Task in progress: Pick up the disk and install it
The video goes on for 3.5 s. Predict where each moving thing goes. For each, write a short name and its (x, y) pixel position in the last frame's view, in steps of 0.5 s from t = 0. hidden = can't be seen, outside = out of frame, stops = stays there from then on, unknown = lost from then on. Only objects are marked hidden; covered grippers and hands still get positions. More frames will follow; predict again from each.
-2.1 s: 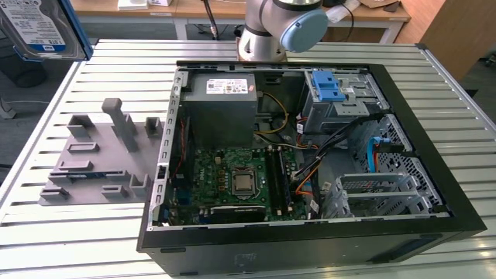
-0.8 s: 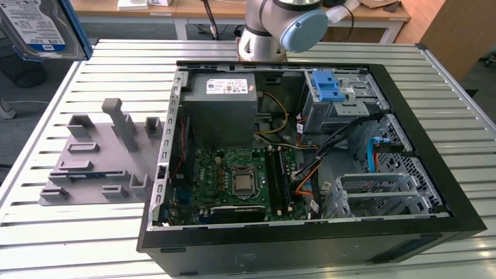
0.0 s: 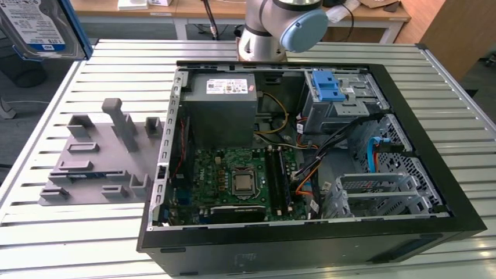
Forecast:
hard disk in blue caddy: (37, 19) (38, 19) (39, 19) (40, 19) (42, 19) (47, 19) (54, 19) (55, 19)

